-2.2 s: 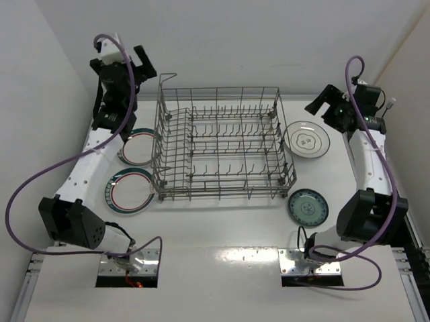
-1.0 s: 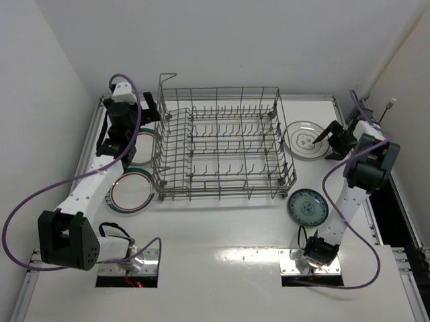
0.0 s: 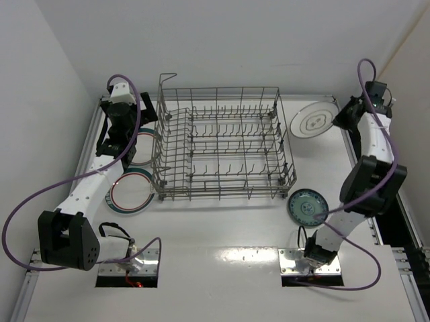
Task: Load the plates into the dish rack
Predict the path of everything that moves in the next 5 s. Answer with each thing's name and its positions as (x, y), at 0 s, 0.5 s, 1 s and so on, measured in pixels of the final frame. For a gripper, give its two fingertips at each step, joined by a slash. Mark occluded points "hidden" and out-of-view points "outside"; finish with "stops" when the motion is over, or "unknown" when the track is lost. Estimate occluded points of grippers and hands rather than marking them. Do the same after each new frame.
white plate with thin dark rim: (314, 120) (313, 103) (294, 119) (284, 135) (273, 146) (271, 149) stops
small blue-green patterned plate: (308, 207) (308, 207) (308, 207) (308, 207) (308, 207) (308, 207) (308, 207) (308, 207) (308, 207) (310, 199) (314, 180)
robot's right gripper: (334, 122)/(334, 122) (336, 105)/(336, 105) (320, 110)/(320, 110) (301, 131)/(301, 131) (284, 137)/(284, 137) (278, 141)/(286, 141) (323, 146)/(348, 157) (317, 179)/(336, 195) (320, 194)/(339, 209) (321, 211)/(323, 212) (335, 185)/(335, 185)

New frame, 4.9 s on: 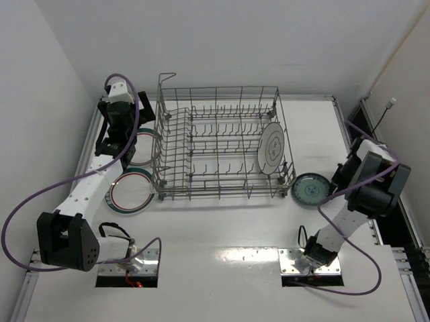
small blue-green patterned plate: (312, 189) (323, 151) (326, 91) (282, 98) (264, 127) (262, 145) (261, 153) (261, 150) (261, 141) (258, 140) (256, 155)
robot's right gripper: (330, 197)/(330, 197) (336, 154)/(336, 154) (341, 99)/(341, 99) (288, 108)/(288, 108) (275, 127)/(275, 127) (271, 143)/(271, 143) (266, 153)/(266, 153) (266, 147)/(266, 147) (268, 135)/(268, 135) (267, 137)/(267, 137) (263, 151)/(264, 151)

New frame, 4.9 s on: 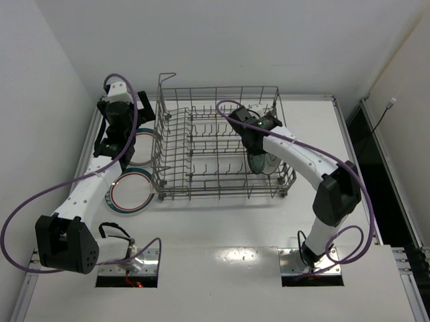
white plate with green and red rim: (139, 147) (139, 147) (139, 147) (139, 147) (139, 147) (139, 145) (134, 134) (125, 109) (154, 74) (203, 115) (229, 124)
robot's left gripper: (123, 108)/(148, 103) (123, 108)/(148, 103) (122, 110)/(146, 103) (106, 145)/(119, 129) (114, 157)/(124, 143) (121, 150)/(123, 147) (114, 143)/(114, 143) (94, 113)/(94, 113) (124, 78)/(124, 78) (178, 111)/(178, 111) (186, 121)/(190, 118)
robot's right gripper: (264, 150)/(264, 150) (262, 151)/(267, 150) (262, 127)/(270, 126) (252, 159)/(259, 158) (249, 158)/(256, 157) (253, 157)/(259, 156) (256, 156)/(262, 155) (247, 156)/(254, 154) (232, 129)/(240, 128) (231, 124)/(236, 125) (237, 123)/(238, 123)

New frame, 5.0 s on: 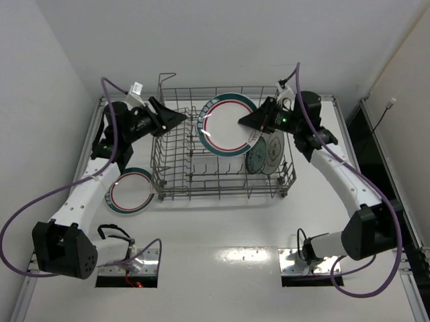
white plate with green and red rim: (230, 125) (256, 122) (251, 141) (248, 150) stops
white plate with green and red rim: (130, 191) (130, 191) (130, 191) (130, 191) (130, 191) (130, 191) (130, 191) (131, 189) (132, 184) (133, 169) (125, 137)
robot's left gripper: (182, 120)/(186, 117) (126, 144)/(144, 131) (116, 153)/(135, 138) (117, 164)/(135, 149) (119, 184)/(132, 165) (112, 191)/(123, 170) (104, 207)/(113, 184) (119, 220)/(127, 198) (124, 213)/(127, 201) (125, 189)/(125, 187) (109, 146)/(109, 146)
robot's right gripper: (240, 122)/(241, 122) (272, 123)/(273, 123) (259, 132)/(260, 132) (251, 143)/(253, 143) (254, 126)/(268, 124) (252, 134)/(266, 132) (252, 136)/(264, 134) (250, 140)/(262, 138) (254, 139)/(267, 137) (258, 144)/(270, 142) (253, 150)/(265, 149)

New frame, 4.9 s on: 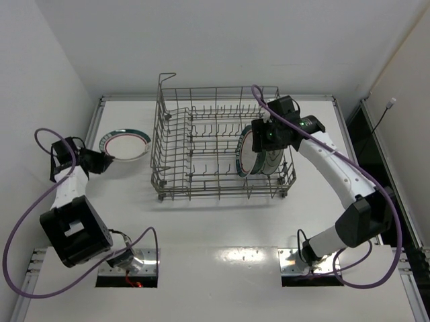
white plate with green and red rim: (125, 145) (123, 94) (176, 93) (216, 107) (212, 108) (228, 118) (246, 123) (247, 132) (237, 136) (240, 143) (237, 148)
robot's left gripper: (113, 156)/(113, 156) (104, 111)/(104, 111) (158, 101)/(158, 101) (191, 112)/(191, 112) (184, 112)/(184, 112) (203, 118)/(203, 118) (186, 112)/(187, 111) (131, 121)/(140, 112) (126, 126)/(134, 116) stops
robot's right gripper: (254, 148)/(266, 147) (243, 144)/(254, 142) (235, 125)/(240, 126) (239, 115)/(243, 115) (252, 110)/(257, 108) (246, 122)/(249, 123) (252, 117)/(252, 117) (253, 129)/(254, 129) (244, 128)/(245, 128) (247, 133)/(248, 133) (237, 143)/(242, 142)

